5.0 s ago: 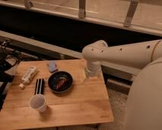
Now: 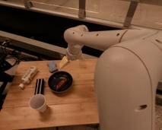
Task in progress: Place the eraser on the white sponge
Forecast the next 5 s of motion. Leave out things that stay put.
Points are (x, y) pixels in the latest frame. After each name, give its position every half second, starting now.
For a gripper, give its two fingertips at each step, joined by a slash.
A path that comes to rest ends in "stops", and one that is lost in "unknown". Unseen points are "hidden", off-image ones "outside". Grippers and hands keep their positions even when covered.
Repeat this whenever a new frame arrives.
robot's right gripper: (61, 69)/(80, 61) (59, 68)/(77, 60) (55, 68)/(74, 58) (40, 77)/(58, 61) (37, 80)/(55, 64) (38, 81)/(55, 65) (32, 84)/(49, 67) (23, 86)/(40, 71) (20, 87)/(38, 72) (22, 88)/(39, 74) (19, 91)/(35, 76)

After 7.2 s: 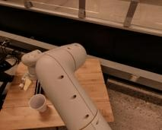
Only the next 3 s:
robot's right gripper: (27, 92)/(43, 80) (25, 93)/(41, 80) (28, 95)/(45, 83) (31, 95)/(48, 84) (32, 94)/(49, 84) (35, 94)/(47, 86) (40, 90)/(43, 88)

